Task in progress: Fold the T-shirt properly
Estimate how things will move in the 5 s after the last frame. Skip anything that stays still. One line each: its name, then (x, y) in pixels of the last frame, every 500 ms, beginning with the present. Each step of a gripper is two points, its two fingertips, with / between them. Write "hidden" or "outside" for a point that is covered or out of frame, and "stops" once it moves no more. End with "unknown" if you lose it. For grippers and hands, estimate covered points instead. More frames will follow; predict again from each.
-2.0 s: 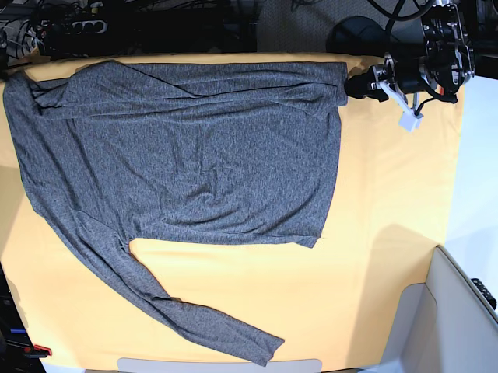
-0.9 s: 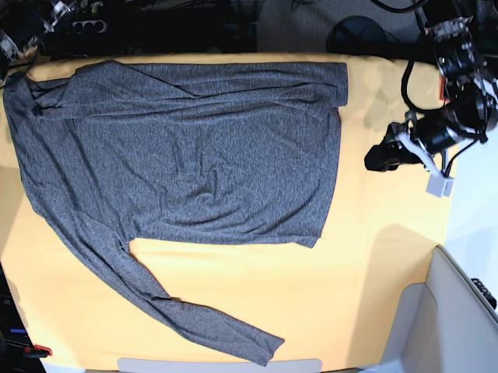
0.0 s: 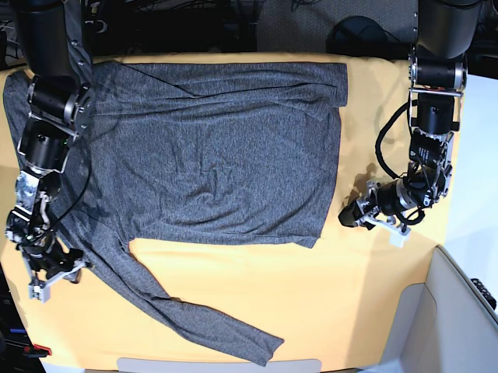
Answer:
robot's left gripper: (348, 206)/(341, 212) (320, 219)/(312, 224) (309, 220)/(301, 225) (301, 220)/(297, 222) (300, 220)/(299, 220) stops
robot's right gripper: (77, 276)/(61, 271) (85, 258)/(70, 253) (87, 245)/(71, 241) (88, 246)/(72, 241) (59, 254)/(44, 248) (64, 219)/(51, 215) (45, 218)/(31, 213) (55, 217)/(41, 212) (58, 219)/(38, 211) (60, 218)/(38, 210) (59, 214)/(56, 213)

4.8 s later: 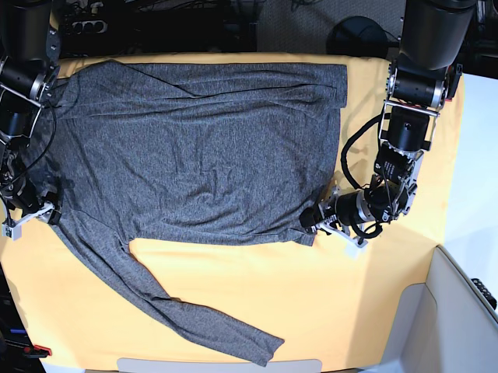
grey long-sleeved T-shirt: (173, 166) (172, 161) (171, 156) (170, 151) (166, 142) (164, 137) stops
robot's left gripper: (299, 217)/(299, 217) (300, 215)/(300, 215) (320, 211)/(320, 211) (340, 193)/(340, 193) (339, 162)/(339, 162) (338, 149)/(337, 149) (341, 142)/(335, 143) (341, 147)/(334, 147) stops
robot's right gripper: (62, 217)/(44, 209) (58, 213)/(57, 212) (40, 207)/(39, 207) (34, 187)/(33, 187) (29, 162)/(28, 162) (31, 158)/(29, 158) (30, 157)/(12, 154) (23, 210)/(6, 204) (81, 232)/(65, 227) (82, 218)/(72, 215) (83, 207)/(82, 207)

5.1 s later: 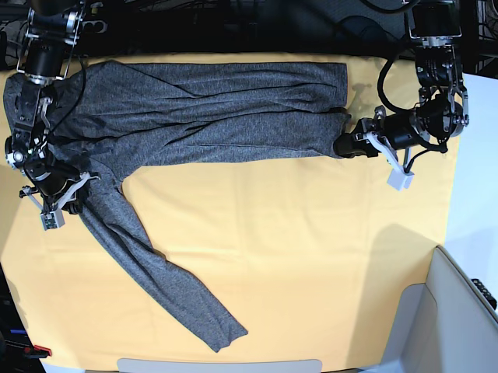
grey long-sleeved T-shirt: (165, 136) (168, 129) (170, 126) stops
robot's right gripper: (82, 206)/(81, 207) (99, 165)/(98, 166) (115, 119)/(114, 119) (112, 102)/(111, 103) (124, 141)/(95, 160) (149, 224)/(122, 227) (177, 246)/(154, 240) (152, 244)/(142, 238) (155, 244)/(146, 237) (164, 242)/(154, 236) (159, 237)/(158, 237)

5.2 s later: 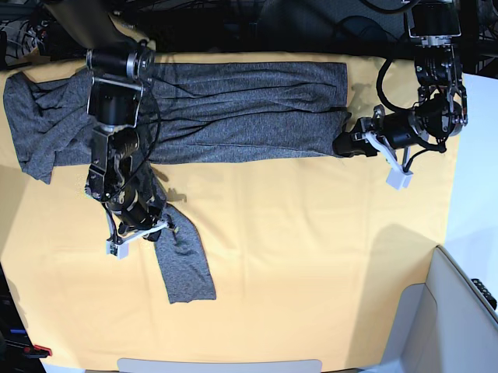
robot's left gripper: (340, 147)/(333, 148) (341, 147)/(334, 147) (341, 148)/(334, 148) (342, 157)/(335, 158) (352, 162)/(346, 163) stops
robot's right gripper: (161, 231)/(161, 230) (174, 215)/(173, 215) (214, 178)/(214, 178) (262, 150)/(261, 151) (293, 111)/(293, 112) (300, 83)/(299, 83) (284, 173)/(254, 192) (261, 193)/(234, 197) (255, 173)/(229, 174) (279, 161)/(253, 166) (264, 162)/(263, 162)

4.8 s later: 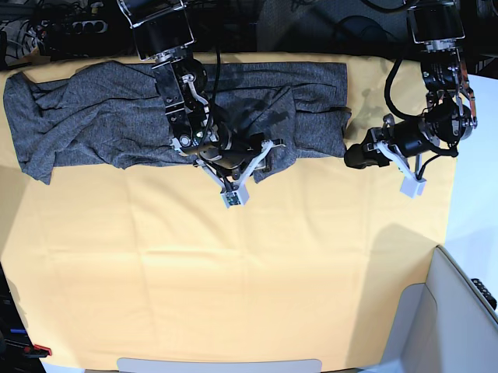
robot's left gripper: (352, 159)/(345, 160) (352, 159)/(345, 160) (352, 160)/(346, 161) (352, 160)/(346, 161) (352, 160)/(346, 161) (352, 160)/(346, 161) (386, 158)/(379, 160) (358, 120)/(349, 121) (354, 112)/(345, 115) (338, 109)/(328, 110) (325, 106)/(318, 106)
robot's right gripper: (270, 160)/(257, 163) (266, 174)/(265, 174) (303, 138)/(302, 139) (320, 122)/(320, 123) (326, 118)/(325, 119) (342, 105)/(325, 123) (262, 186)/(239, 197) (167, 190)/(145, 189) (129, 175)/(108, 170) (96, 162)/(77, 154) (96, 160)/(77, 152)

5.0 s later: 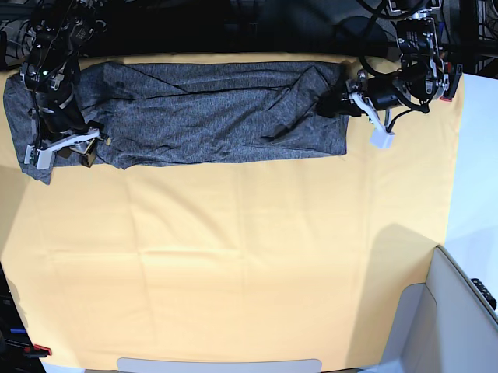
grey long-sleeved T-shirt: (172, 115) (168, 117) (132, 117) (115, 117) (110, 116) stops
robot's left gripper: (325, 106)/(318, 106) (311, 124)/(310, 124) (215, 125)/(214, 124) (152, 109)/(151, 107) (127, 128)/(126, 127) (124, 123)/(122, 122) (119, 119)/(118, 118) (118, 124)/(112, 119) (124, 138)/(114, 127) (184, 114)/(184, 114) (193, 111)/(192, 111)
robot's right gripper: (96, 160)/(77, 152) (48, 141)/(32, 130) (24, 112)/(10, 99) (26, 107)/(13, 94) (26, 108)/(13, 95) (30, 106)/(17, 93) (32, 105)/(19, 91) (32, 103)/(20, 90) (35, 102)/(23, 89) (90, 139)/(89, 139) (167, 134)/(167, 134)

